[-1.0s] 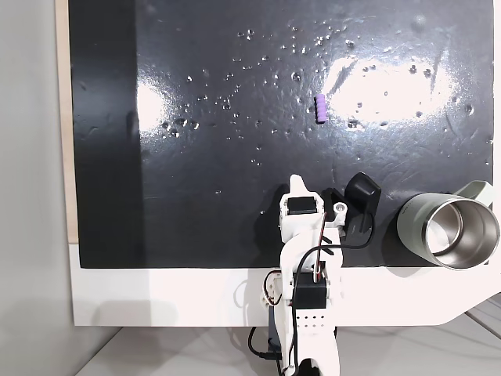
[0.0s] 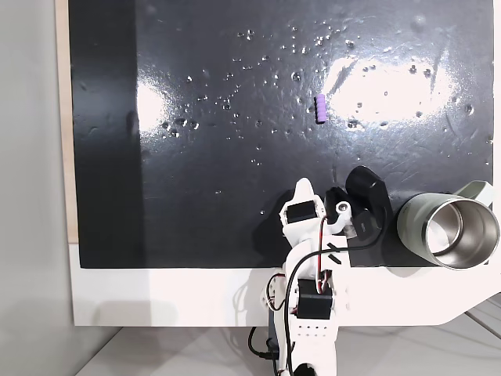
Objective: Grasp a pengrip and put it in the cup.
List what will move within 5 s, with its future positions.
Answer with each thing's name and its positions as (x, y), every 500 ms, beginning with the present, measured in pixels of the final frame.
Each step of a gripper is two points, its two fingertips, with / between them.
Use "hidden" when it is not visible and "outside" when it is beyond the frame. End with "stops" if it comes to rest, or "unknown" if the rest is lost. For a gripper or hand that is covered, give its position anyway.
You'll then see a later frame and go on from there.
gripper: (311, 180)/(311, 180) (322, 171)/(322, 171) (342, 137)/(335, 131) (342, 127)/(324, 121) (338, 118)/(320, 113) (336, 109)/(319, 105) (335, 105)/(319, 101) (332, 104)/(331, 104) (332, 117)/(331, 117) (386, 181)/(385, 180) (445, 225)/(444, 224)

